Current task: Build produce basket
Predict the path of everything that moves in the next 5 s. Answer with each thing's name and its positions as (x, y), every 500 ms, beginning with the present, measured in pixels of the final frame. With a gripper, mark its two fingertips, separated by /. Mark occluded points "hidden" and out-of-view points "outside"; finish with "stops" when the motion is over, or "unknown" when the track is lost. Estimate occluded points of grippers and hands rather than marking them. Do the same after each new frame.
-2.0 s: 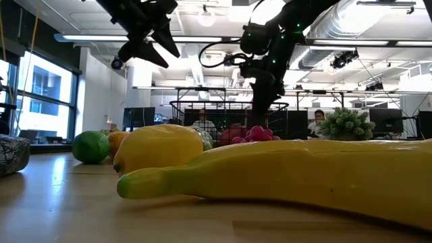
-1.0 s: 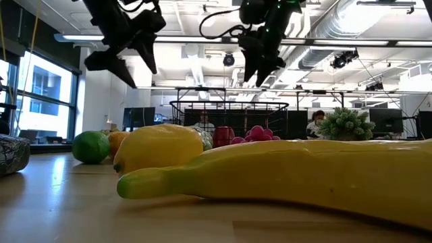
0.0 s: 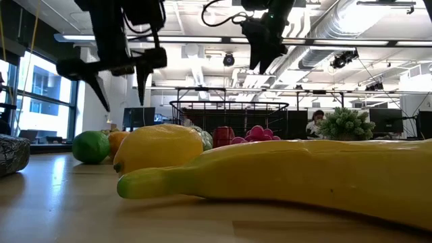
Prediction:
orange fruit: (121, 146) (121, 146) (121, 146) (122, 145) (132, 118) (152, 85) (171, 77) (190, 75) (200, 94) (200, 105) (201, 112)
robot's left gripper: (111, 112)/(141, 106) (108, 130)/(140, 128) (101, 146)/(134, 146) (109, 147)/(131, 147) (125, 119)/(143, 117) (146, 87)/(160, 81) (179, 60)/(188, 52) (191, 62)/(199, 59) (197, 95)/(205, 94) (198, 110)/(205, 111) (196, 110)/(206, 111)
robot's right gripper: (252, 70)/(260, 74) (252, 70)/(259, 74) (252, 70)/(259, 74) (252, 70)/(259, 74) (251, 70)/(260, 74) (251, 70)/(262, 75) (255, 71)/(268, 72) stops

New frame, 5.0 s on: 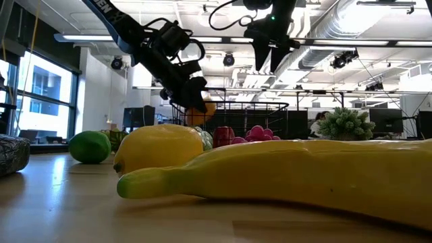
robot's left gripper: (196, 110)/(206, 111) (197, 107)/(208, 107) (207, 65)/(218, 62) (196, 33)/(205, 24) (180, 45)/(188, 38) stops
robot's right gripper: (258, 71)/(271, 73) (260, 70)/(272, 71) (275, 54)/(287, 56) (298, 57)/(314, 62) (332, 57)/(351, 67) (387, 79)/(407, 84) (415, 107)/outside (426, 135)/outside outside outside (388, 105)/(399, 111)

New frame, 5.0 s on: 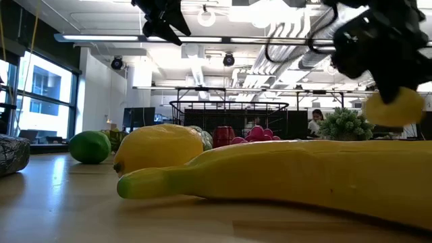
yellow lemon: (394, 107) (348, 89) (302, 70) (257, 52) (249, 83) (250, 105) hidden hidden hidden hidden hidden
robot's left gripper: (181, 44)/(189, 36) (180, 45)/(188, 37) (175, 46)/(185, 41) (171, 48)/(182, 44) (170, 49)/(182, 45) (170, 49)/(181, 45) (169, 49)/(181, 45) (164, 54)/(176, 50) (153, 60)/(160, 53) (137, 69)/(135, 60) (116, 92)/(99, 82)
robot's right gripper: (388, 105)/(399, 111) (313, 69)/(321, 76) (261, 55)/(266, 62) (253, 53)/(257, 57) (246, 85)/(250, 88) (249, 106)/(252, 109) (253, 110)/(259, 115) (252, 109)/(260, 116) (247, 92)/(255, 99) (246, 79)/(254, 88) (244, 75)/(252, 84)

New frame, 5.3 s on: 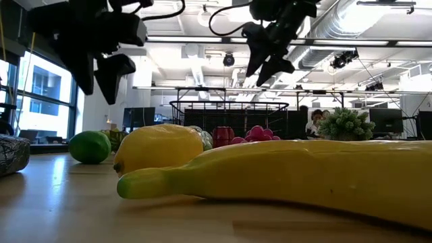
green lime: (90, 147) (90, 147) (88, 147) (115, 122) (142, 96) (178, 69) (200, 68) (204, 96) (205, 118) hidden hidden
robot's left gripper: (111, 104)/(90, 96) (105, 130)/(82, 126) (101, 147)/(79, 146) (96, 149)/(82, 149) (141, 105)/(137, 101) (179, 74)/(181, 69) (203, 67)/(208, 62) (204, 102)/(209, 99) (202, 121)/(207, 119) (201, 120)/(209, 117) (205, 102)/(212, 98)
robot's right gripper: (248, 78)/(256, 86) (250, 79)/(259, 87) (251, 80)/(260, 87) (252, 80)/(261, 88) (247, 68)/(255, 75) (249, 66)/(257, 72) (254, 70)/(262, 75) (257, 72)/(265, 76) (259, 73)/(266, 78) (260, 74)/(267, 78) (262, 75)/(270, 79)

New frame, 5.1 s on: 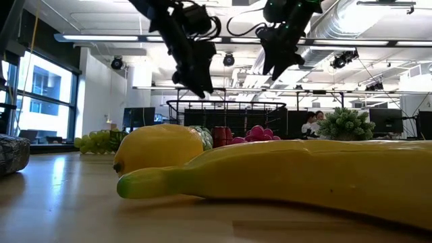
robot's left gripper: (204, 97)/(211, 93) (197, 85)/(201, 78) (187, 82)/(186, 73) (156, 65)/(154, 53) (135, 51)/(131, 34) (116, 56)/(111, 43) (114, 56)/(109, 43) (111, 55)/(105, 40) (111, 55)/(107, 40) (112, 56)/(110, 41) (112, 56)/(111, 42)
robot's right gripper: (263, 75)/(271, 80) (264, 72)/(272, 78) (263, 60)/(273, 69) (266, 41)/(278, 54) (258, 14)/(271, 37) (298, 0)/(315, 29) outside/(401, 14) outside outside outside outside

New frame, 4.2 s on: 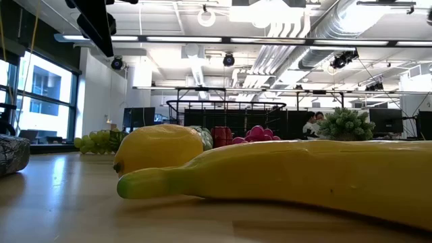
dark green avocado: hidden hidden hidden hidden (410, 74) (291, 61) (232, 53) (223, 55) (214, 85) (208, 102) hidden
robot's left gripper: (111, 55)/(107, 40) (112, 56)/(111, 41) (113, 56)/(113, 42) (122, 55)/(121, 42) (128, 55)/(128, 47) (131, 56)/(134, 50) (133, 63)/(141, 58) (132, 68)/(144, 64) (131, 69)/(144, 65) (128, 70)/(143, 62) (112, 70)/(129, 60)
robot's right gripper: outside outside outside outside (427, 69)/outside (292, 58)/(299, 68) (233, 52)/(238, 60) (222, 56)/(227, 61) (214, 92)/(218, 95) (207, 107)/(211, 110) (205, 105)/(213, 112)

